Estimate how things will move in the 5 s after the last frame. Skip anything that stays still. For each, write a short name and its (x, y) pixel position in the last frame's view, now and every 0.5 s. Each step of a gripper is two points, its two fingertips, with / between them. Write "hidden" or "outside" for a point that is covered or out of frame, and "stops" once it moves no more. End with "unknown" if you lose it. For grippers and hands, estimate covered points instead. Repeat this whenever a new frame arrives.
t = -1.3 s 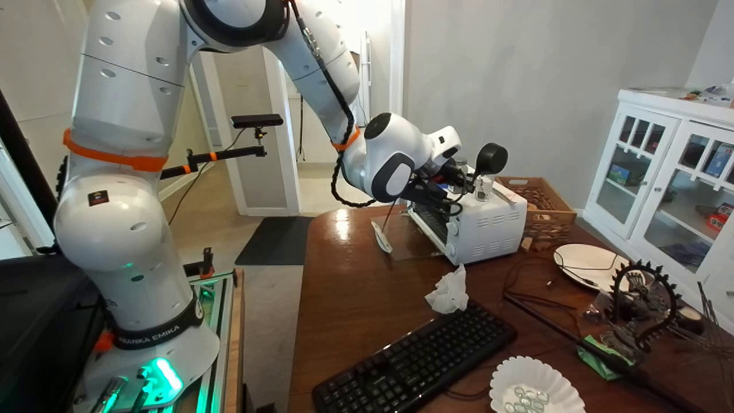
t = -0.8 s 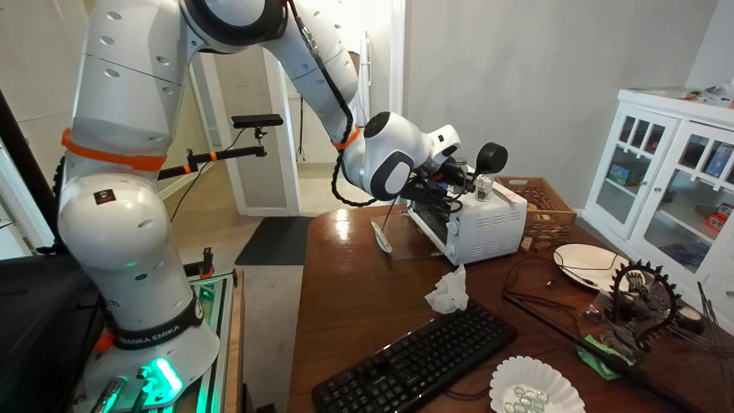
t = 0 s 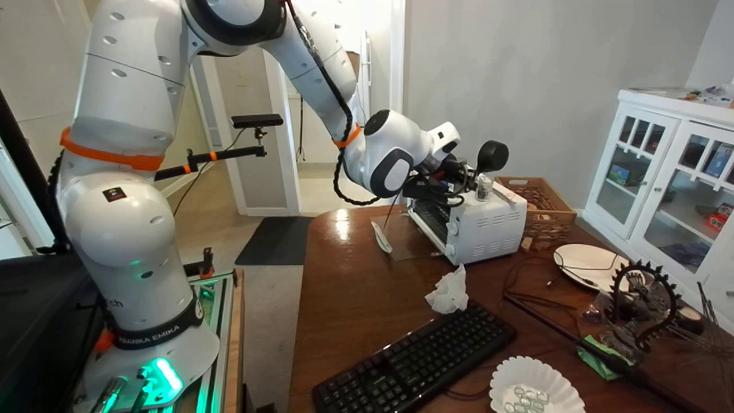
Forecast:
black measuring scoop: (490, 159) (491, 160) (492, 161) (490, 162) (491, 161) (489, 158) (485, 156) (484, 161) (445, 172) (408, 181) (398, 203)
gripper: (474, 187)/(472, 187) (474, 189)/(472, 188) (478, 188)/(476, 188) (478, 189)/(476, 190) (477, 188)/(475, 188) (474, 187)/(472, 187) (457, 176)/(456, 175) (455, 177)/(454, 175) (414, 180)/(414, 177) (379, 171)/(379, 169) (374, 198)/(375, 196)

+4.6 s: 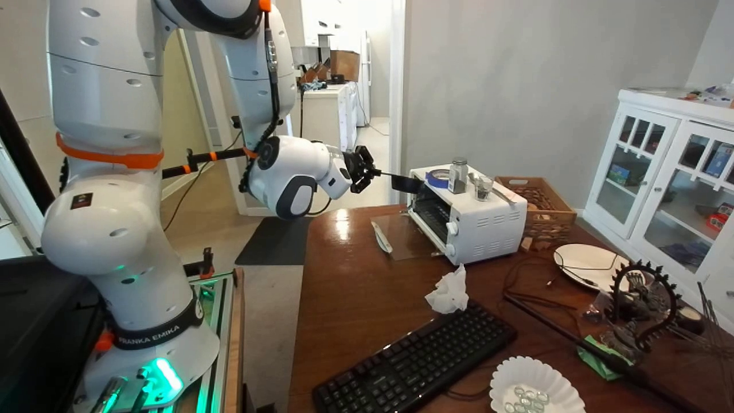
black measuring scoop: (401, 182) (397, 208) (395, 172) (394, 132) (405, 126) (411, 134) (419, 144) (429, 156) (436, 164) stops
gripper: (377, 174)/(377, 172) (373, 199)/(374, 197) (363, 176)/(363, 174) (365, 136)/(364, 135) (378, 132)/(377, 131) (386, 138)/(386, 137) (390, 141)/(389, 140) (405, 159)/(405, 157) (411, 158)/(411, 156) (416, 160)/(416, 159) (412, 165)/(413, 156)

